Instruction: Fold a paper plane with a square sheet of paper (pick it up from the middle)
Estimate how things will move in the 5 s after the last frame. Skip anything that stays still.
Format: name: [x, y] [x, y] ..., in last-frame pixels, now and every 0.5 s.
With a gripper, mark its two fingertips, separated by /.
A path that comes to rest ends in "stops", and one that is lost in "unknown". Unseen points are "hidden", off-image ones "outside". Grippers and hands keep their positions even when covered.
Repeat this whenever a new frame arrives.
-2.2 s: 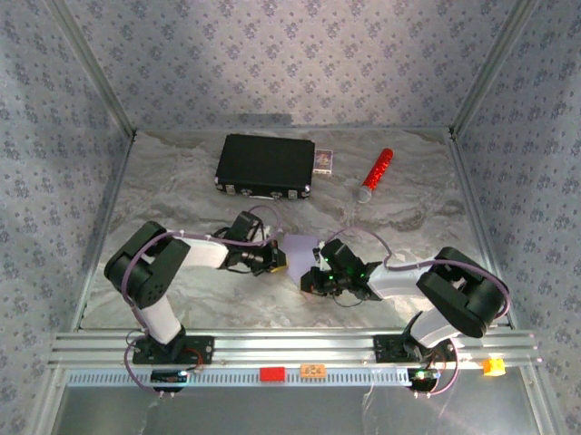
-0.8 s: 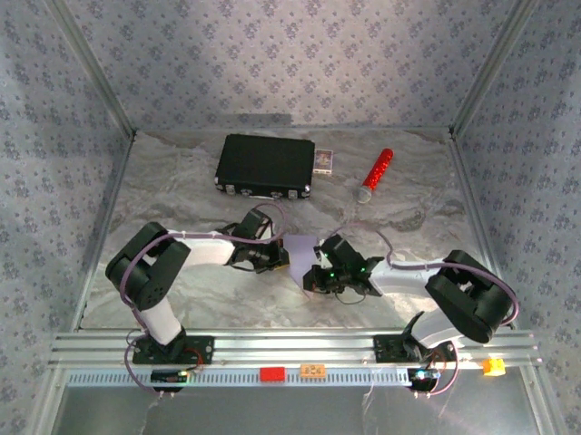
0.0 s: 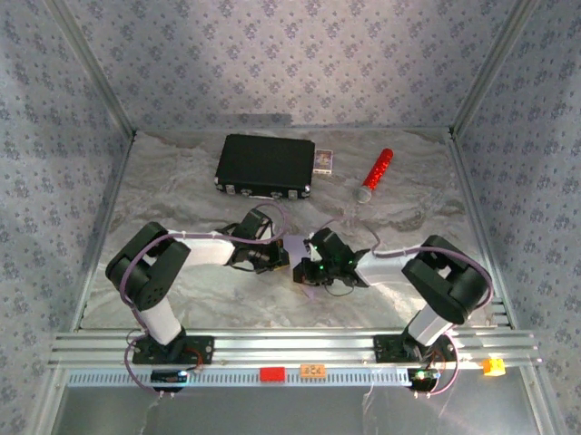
robot's left gripper: [288, 264]/[288, 264] [288, 264]/[288, 264] [288, 264]/[288, 264] [288, 264]/[288, 264] [285, 268]/[285, 268] [270, 259]/[279, 255] [263, 259]/[271, 255] [266, 260]/[278, 254] [278, 257]/[291, 250] [289, 252]/[289, 252] [281, 252]/[281, 252]
robot's right gripper: [293, 278]/[294, 278] [301, 286]/[302, 286] [292, 281]/[294, 281] [312, 299]/[313, 299] [318, 279]/[324, 280] [308, 271]/[317, 273] [306, 269]/[310, 270] [310, 268]/[312, 269] [313, 267]/[315, 267] [314, 266]/[317, 267] [320, 263]/[331, 264]

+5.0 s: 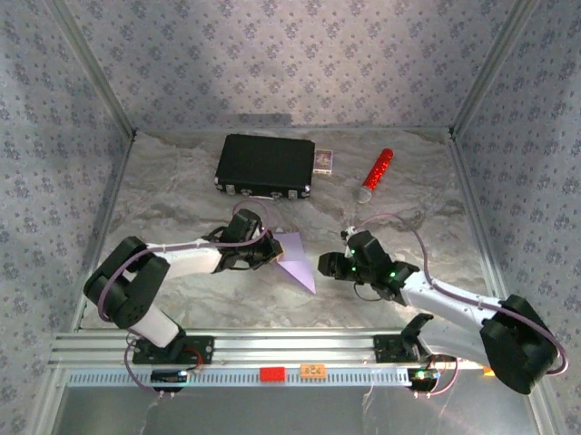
robot's left gripper: [281, 252]/[281, 252] [283, 249]/[285, 248] [285, 248]/[287, 247] [285, 248]/[287, 247] [285, 248]/[286, 247] [285, 248]/[286, 248] [285, 248]/[286, 248] [280, 251]/[288, 246] [267, 247]/[281, 239] [268, 247]/[280, 240] [271, 245]/[277, 241]
robot's right gripper: [320, 262]/[331, 264] [305, 283]/[318, 274] [297, 281]/[308, 271] [300, 280]/[307, 273] [301, 278]/[306, 274] [300, 277]/[306, 272] [301, 276]/[305, 273] [302, 274]/[303, 274] [304, 270]/[305, 270] [303, 271]/[304, 271] [298, 270]/[299, 270]

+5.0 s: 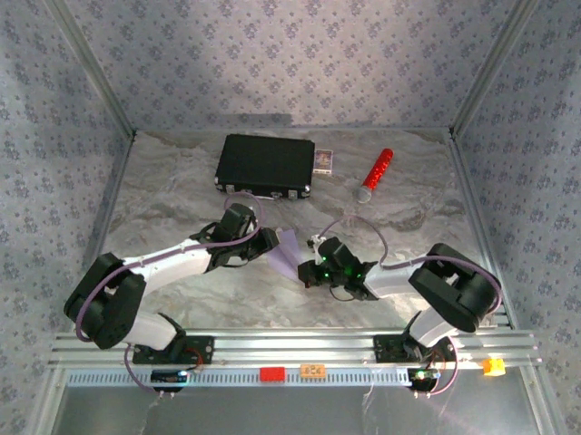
robot's left gripper: [271, 245]/[277, 241] [273, 244]/[277, 242] [277, 248]/[279, 247] [278, 248]/[280, 247] [279, 249]/[280, 248] [284, 251]/[285, 251] [289, 249]/[289, 249] [289, 250]/[290, 249] [288, 244]/[288, 244] [288, 246]/[289, 246] [290, 250]/[290, 249]

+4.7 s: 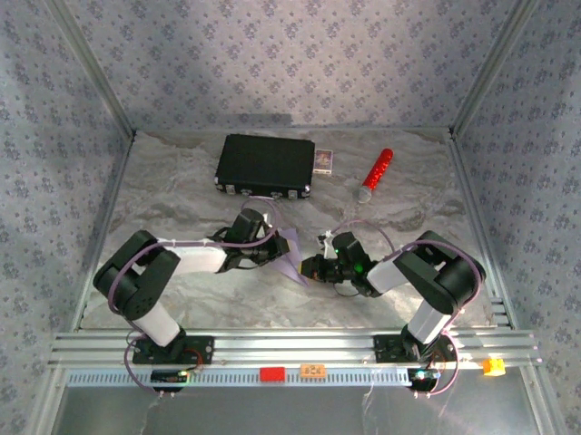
robot's right gripper: [298, 269]/[299, 269] [299, 269]/[299, 269] [299, 269]/[299, 269] [298, 269]/[299, 269] [298, 269]/[299, 269] [298, 269]/[299, 269] [298, 269]/[299, 269] [299, 270]/[301, 271] [300, 273]/[302, 273] [303, 279]/[305, 279] [304, 282]/[305, 283]

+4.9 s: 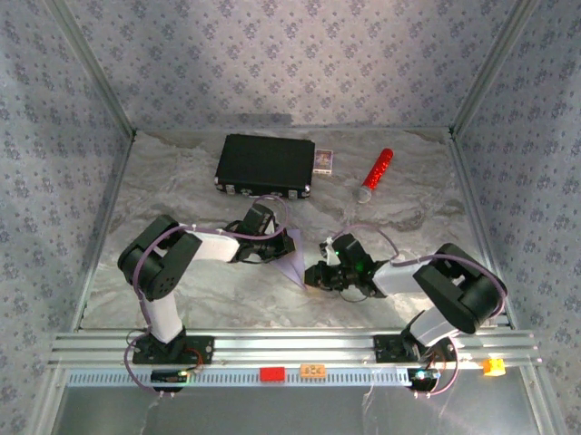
robot's right gripper: [303, 280]/[305, 281] [305, 284]/[307, 284] [306, 285]/[308, 285] [307, 287]/[309, 288] [313, 287]/[317, 288] [298, 268]/[299, 269] [291, 270]/[291, 270] [293, 274]/[294, 275] [300, 285]/[301, 285] [306, 295]/[307, 295] [300, 270]/[301, 270]

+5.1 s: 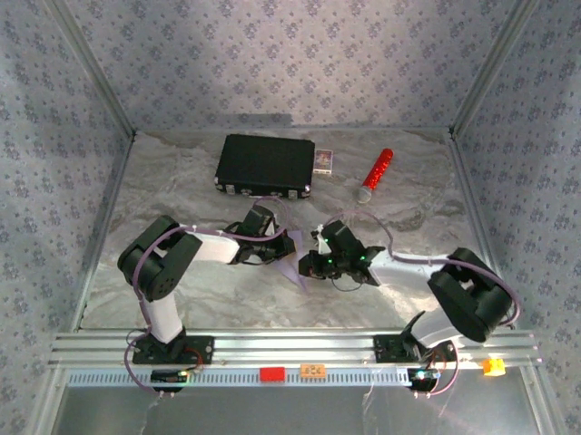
robot's right gripper: [298, 269]/[299, 270] [291, 264]/[292, 265] [293, 268]/[294, 269] [300, 279]/[301, 279] [300, 275]/[301, 275] [296, 279]/[298, 280] [308, 296]/[310, 297] [304, 267]/[306, 267] [296, 267]/[297, 267] stops

